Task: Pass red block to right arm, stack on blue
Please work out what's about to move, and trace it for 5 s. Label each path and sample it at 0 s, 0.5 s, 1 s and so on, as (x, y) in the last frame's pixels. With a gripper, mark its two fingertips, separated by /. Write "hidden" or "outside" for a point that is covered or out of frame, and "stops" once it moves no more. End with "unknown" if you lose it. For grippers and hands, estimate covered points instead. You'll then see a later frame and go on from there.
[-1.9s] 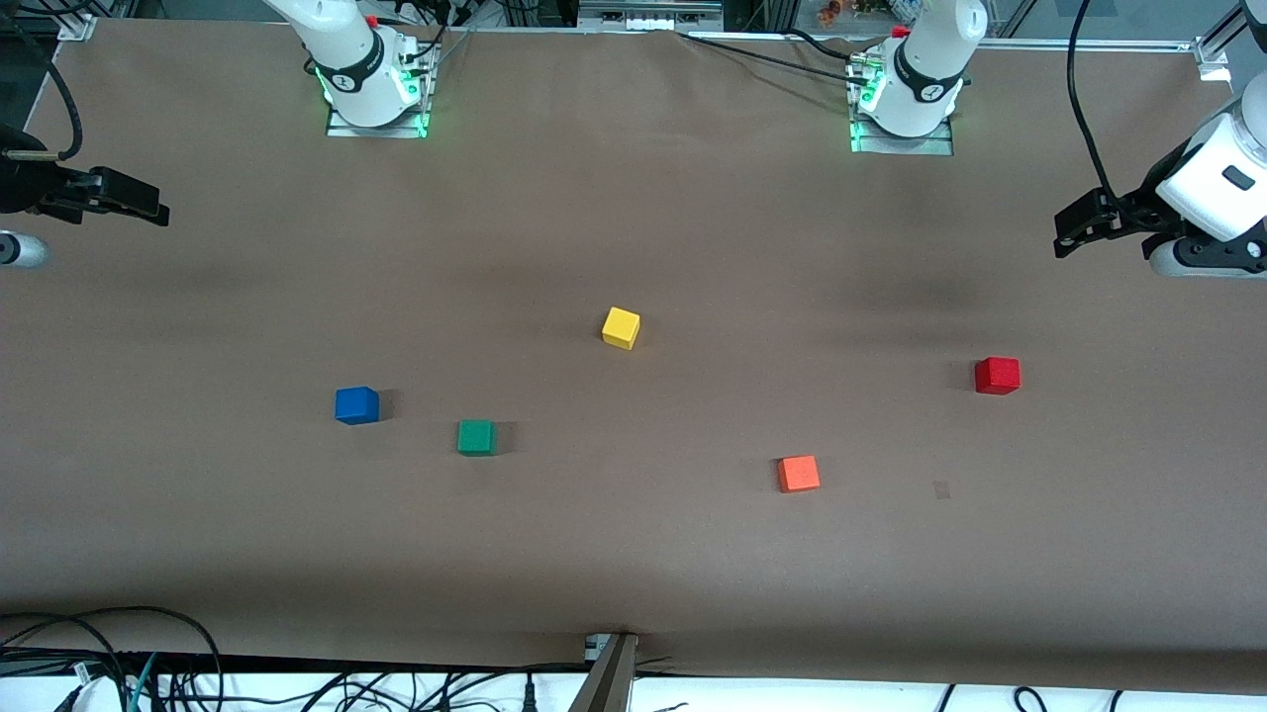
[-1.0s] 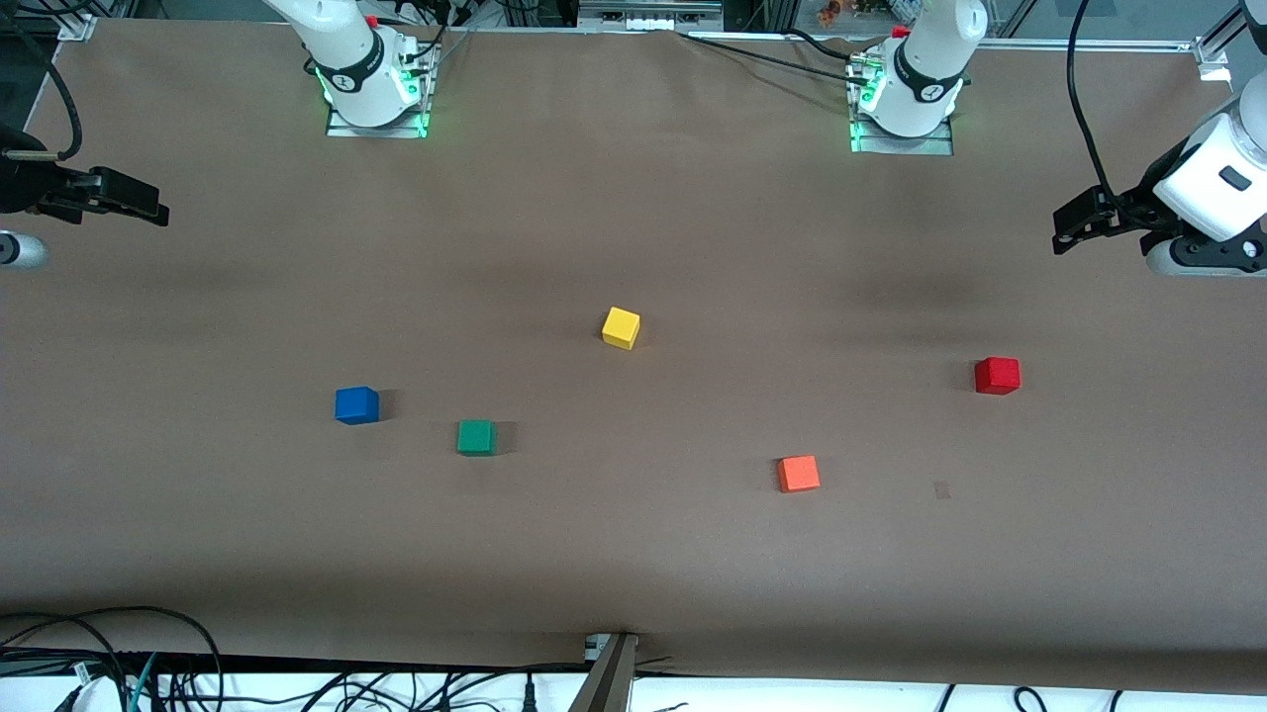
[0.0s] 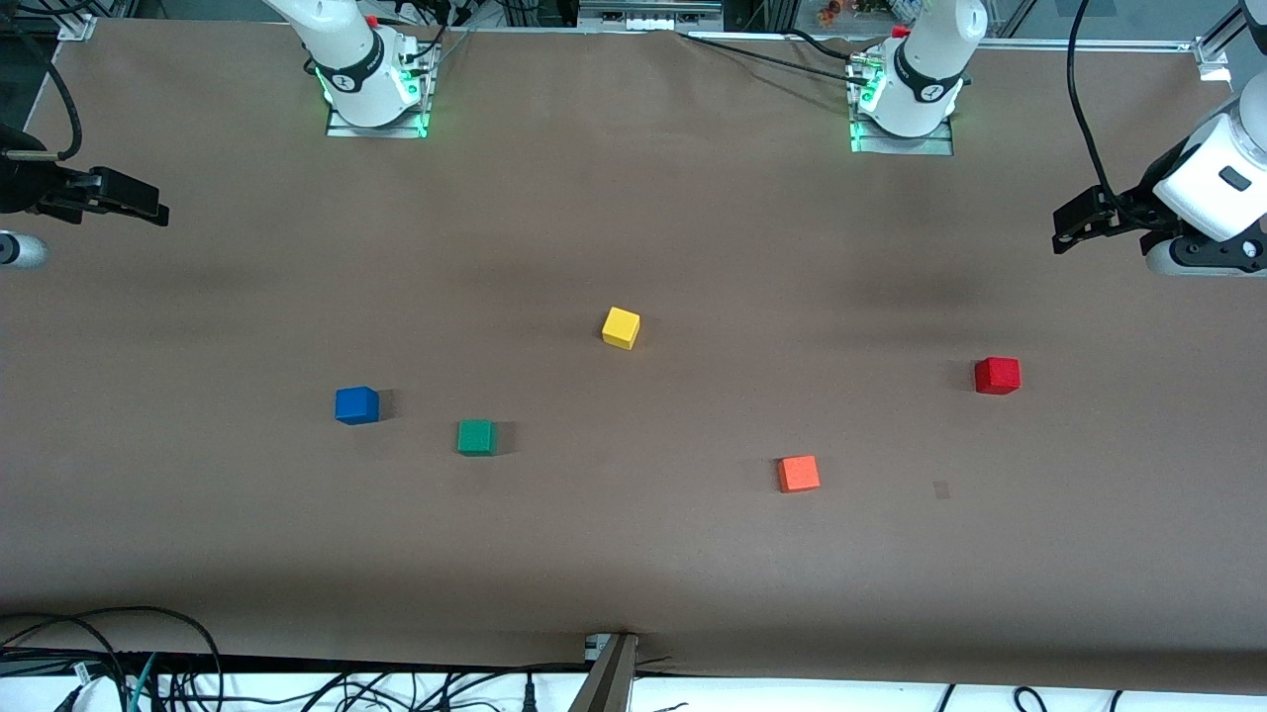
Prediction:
red block: (998, 376) (998, 376) (998, 376) (998, 376) (998, 376) (998, 376) (998, 377) (999, 385) (951, 397) (875, 384) (773, 370)
robot's left gripper: (1057, 245)/(1138, 247) (1059, 245)/(1140, 248) (1066, 253)/(1142, 255) (1028, 324)/(1092, 326) (983, 371)/(1039, 376) (982, 370)/(1036, 376) (976, 372)/(1013, 375) (987, 382)/(1018, 392) (936, 383)/(958, 406) (864, 367)/(872, 398) (761, 352)/(763, 390)
robot's right gripper: (84, 216)/(162, 218) (84, 216)/(162, 218) (84, 216)/(162, 218) (87, 220)/(165, 222) (97, 230)/(174, 232) (116, 244)/(190, 246) (120, 248)/(193, 249) (141, 252)/(211, 252) (241, 271)/(292, 264) (355, 302)/(379, 296) (450, 338)/(458, 338)

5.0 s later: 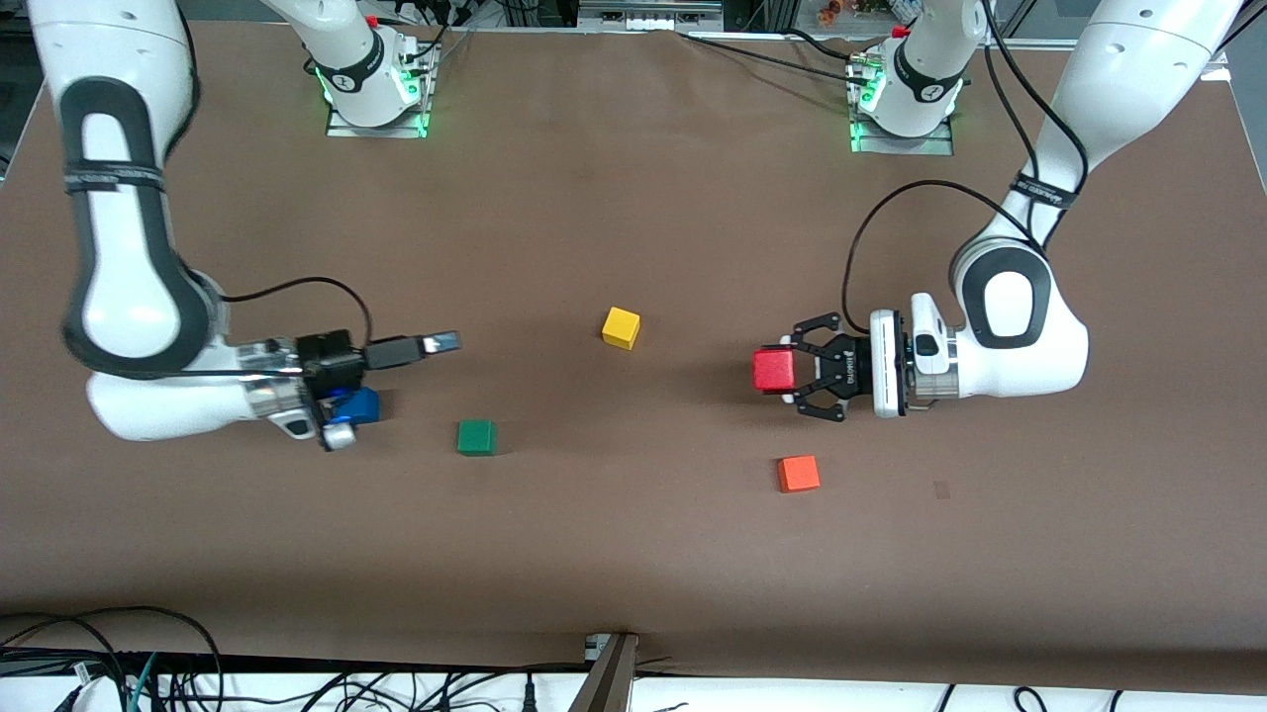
red block: (774, 370) (676, 349) (605, 331) (578, 319) (573, 321) (569, 321) (566, 319) (506, 344) (391, 387) (348, 395) (330, 398)
robot's left gripper: (762, 352)/(764, 390) (655, 340)/(660, 381) (579, 313)/(588, 352) (564, 307)/(572, 347) (560, 308)/(569, 348) (554, 306)/(564, 347) (556, 295)/(570, 355) (588, 301)/(609, 372) (638, 315)/(656, 383) (751, 308)/(753, 374) (838, 296)/(846, 355)
robot's right gripper: (449, 338)/(457, 338) (528, 356)/(533, 356) (565, 357)/(571, 357) (573, 352)/(580, 349) (578, 336)/(585, 332) (580, 324)/(585, 321) (579, 321)/(584, 317) (510, 348)/(522, 342) (375, 396)/(405, 385) (309, 412)/(342, 403) (312, 406)/(345, 401)

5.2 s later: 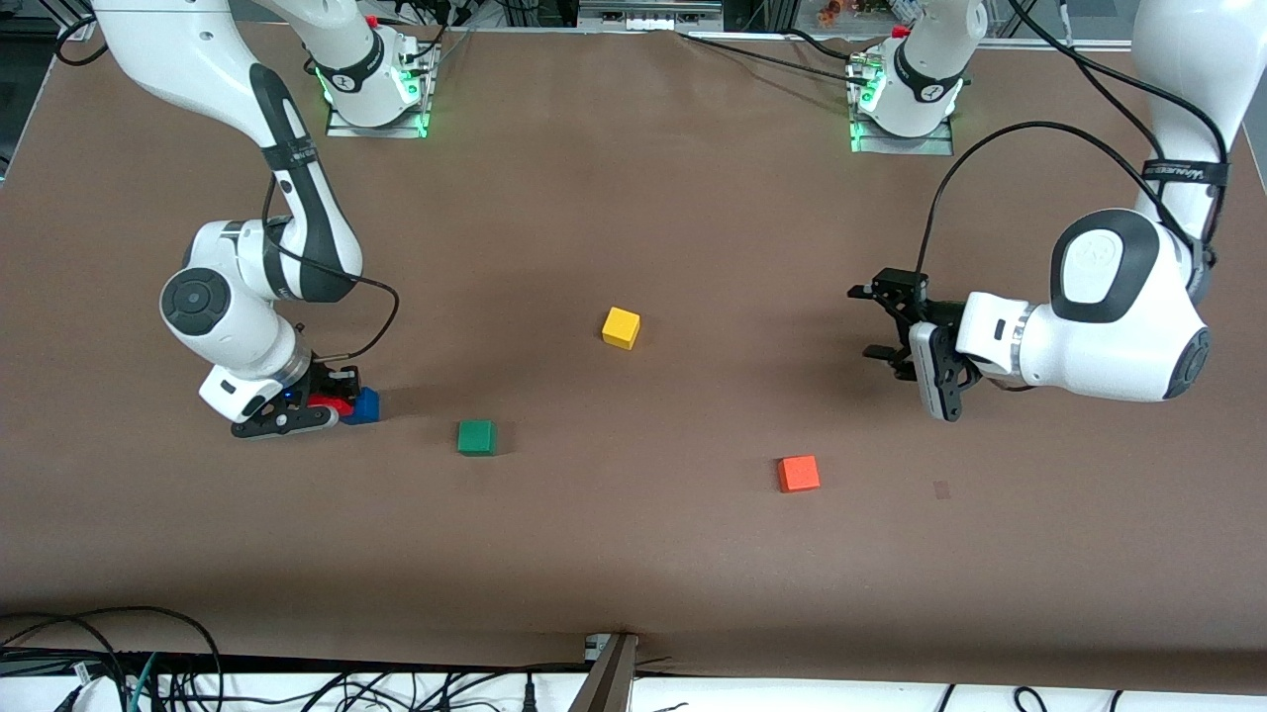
robot's left gripper: (851, 292)/(865, 347) (900, 290)/(943, 323) (934, 311)/(995, 319) (1023, 344)/(1094, 346) (1111, 329)/(1197, 327) (1076, 259)/(1165, 260) (1060, 244)/(1147, 251) (1056, 243)/(1141, 251) (1055, 239)/(1141, 247) (1039, 235)/(1125, 246) (1042, 230)/(1127, 240)
robot's right gripper: (314, 406)/(348, 401) (328, 403)/(361, 399) (331, 401)/(364, 397) (332, 400)/(364, 396) (330, 399)/(362, 396) (329, 399)/(361, 396) (311, 404)/(363, 399) (276, 396)/(336, 391) (201, 339)/(272, 337) (132, 267)/(209, 262) (71, 193)/(151, 191)

